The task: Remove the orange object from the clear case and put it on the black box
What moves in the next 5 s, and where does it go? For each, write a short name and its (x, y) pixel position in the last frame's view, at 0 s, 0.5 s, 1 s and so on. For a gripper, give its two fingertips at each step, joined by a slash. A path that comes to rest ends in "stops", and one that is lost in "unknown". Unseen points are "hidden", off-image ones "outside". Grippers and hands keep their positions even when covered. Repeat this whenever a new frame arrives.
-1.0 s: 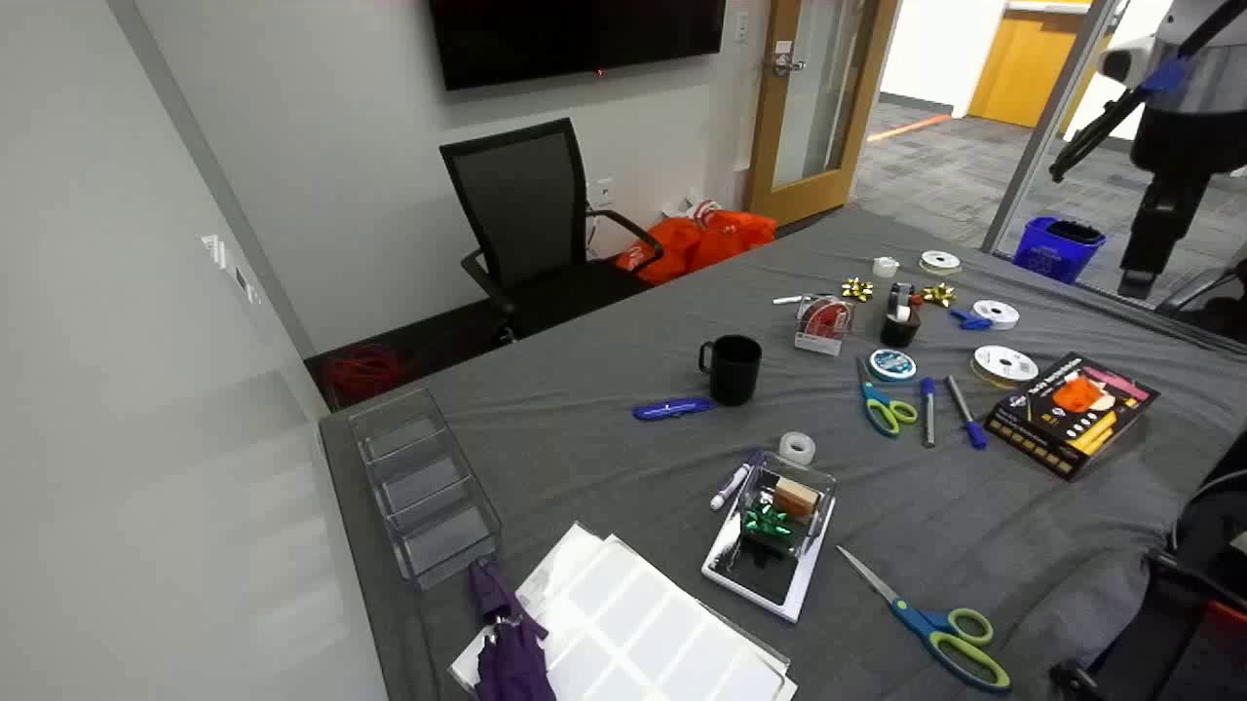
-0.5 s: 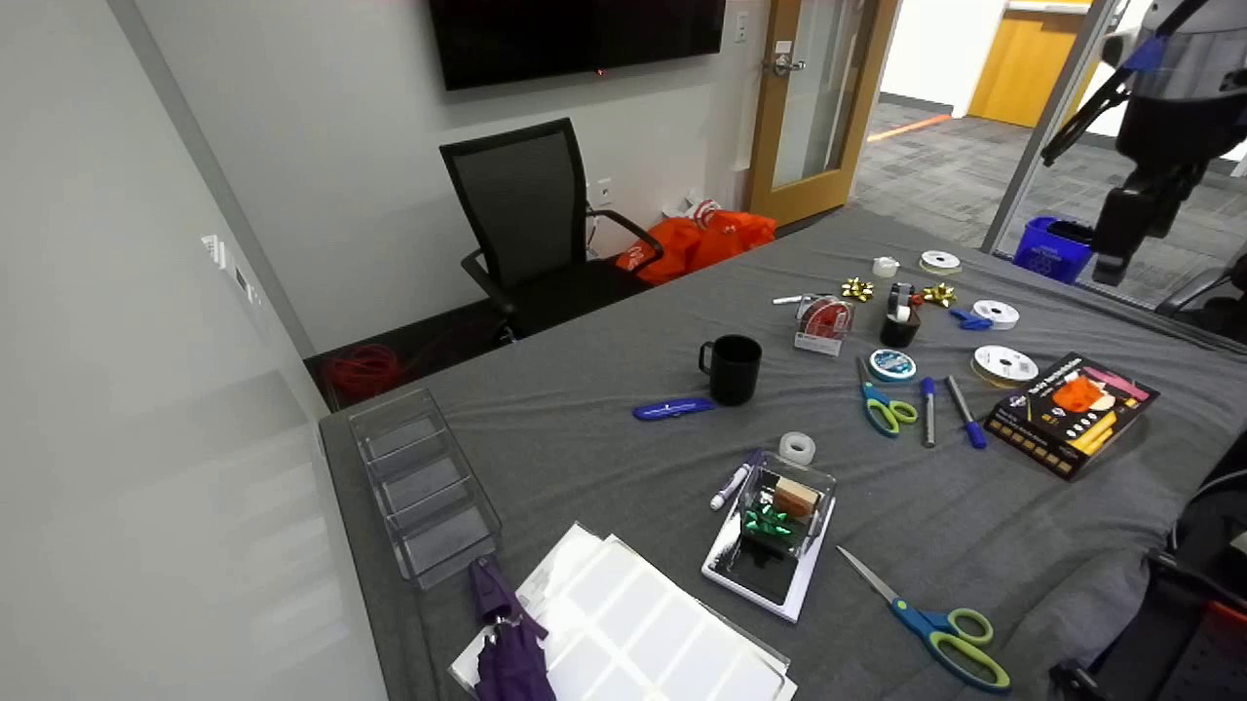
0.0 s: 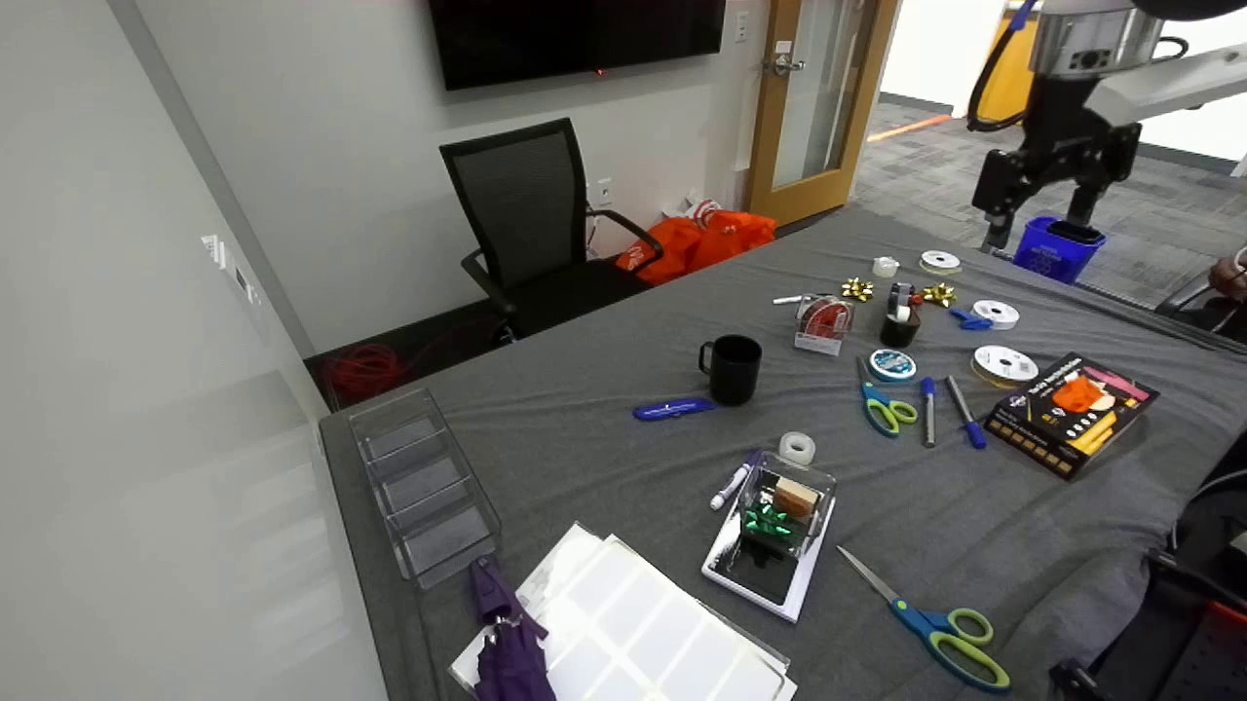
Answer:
gripper: (1074, 221)/(1003, 241) (974, 202)/(902, 197) (942, 189)/(874, 176) (933, 212)/(869, 196) (894, 247)/(846, 225) (855, 277)/(822, 253) (839, 301)/(816, 277) (843, 307)/(823, 281) (841, 314)/(821, 288) (840, 316)/(822, 296) (836, 315)/(829, 307)

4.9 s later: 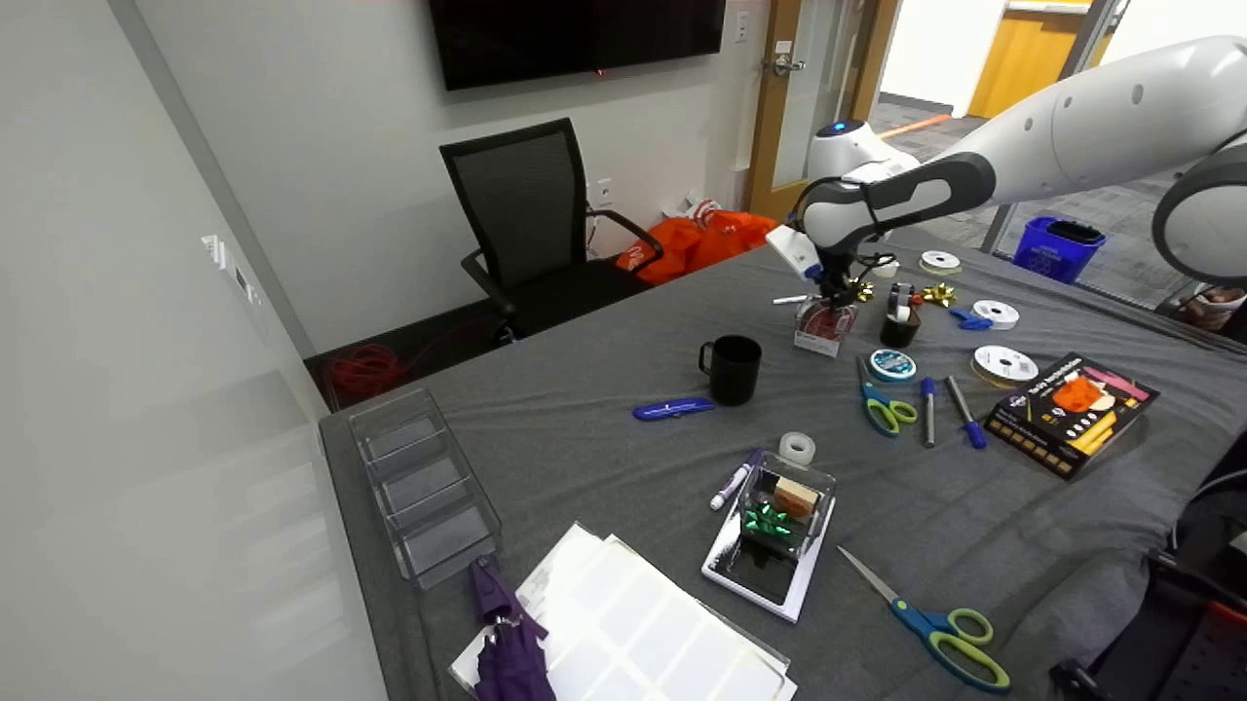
orange ribbon spool: (826, 321) (825, 312) (821, 284) (842, 277) (915, 301) (987, 326) (1070, 315) (1128, 323) (1120, 337) (1118, 354) (1116, 368)
gripper: (836, 315)/(828, 307) (835, 309)/(827, 301) (835, 274)/(825, 266) (839, 258)/(827, 251) (891, 283)/(873, 278) (992, 309)/(970, 308) (1077, 297)/(1053, 302) (1129, 305)/(1106, 315) (1126, 313)/(1105, 323) (1108, 331)/(1090, 342) (1115, 346)/(1092, 364)

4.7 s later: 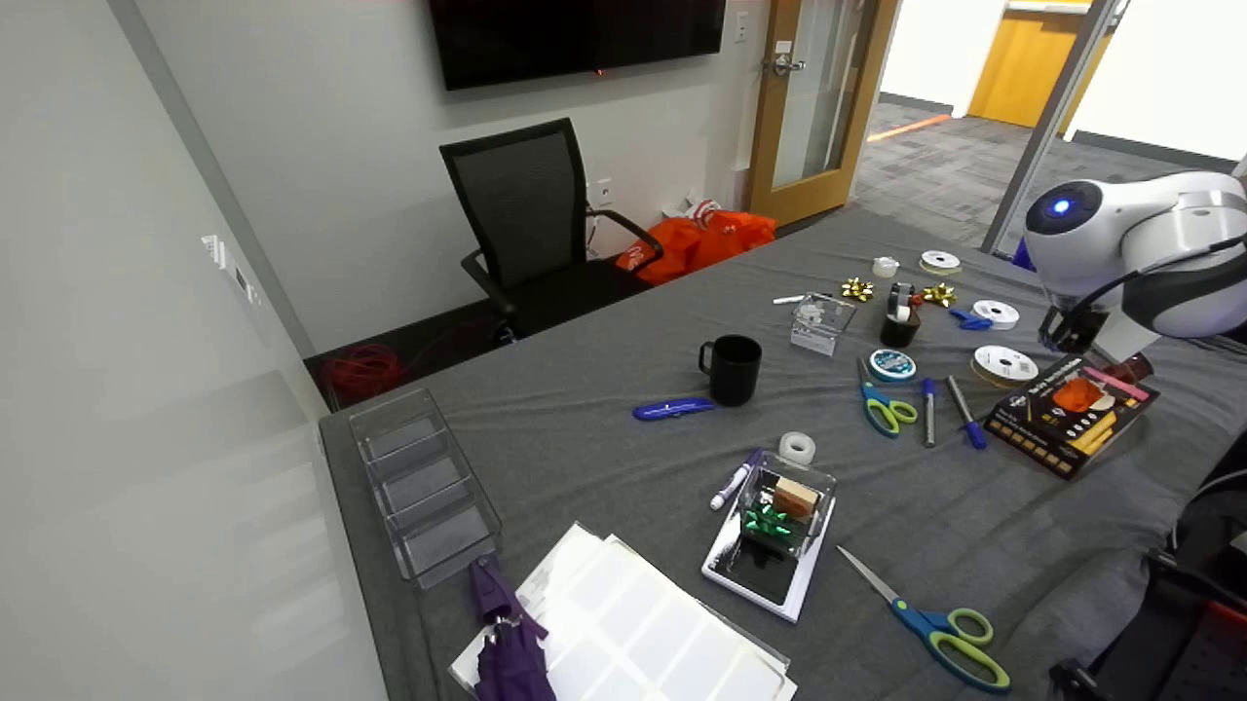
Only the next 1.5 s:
orange ribbon spool: (1120, 362) (1112, 372) (1103, 383) (1097, 389)
gripper: (1110, 337)/(1094, 349) (1113, 349)/(1078, 376) (1080, 359)/(1027, 387) (1059, 335)/(1005, 347)

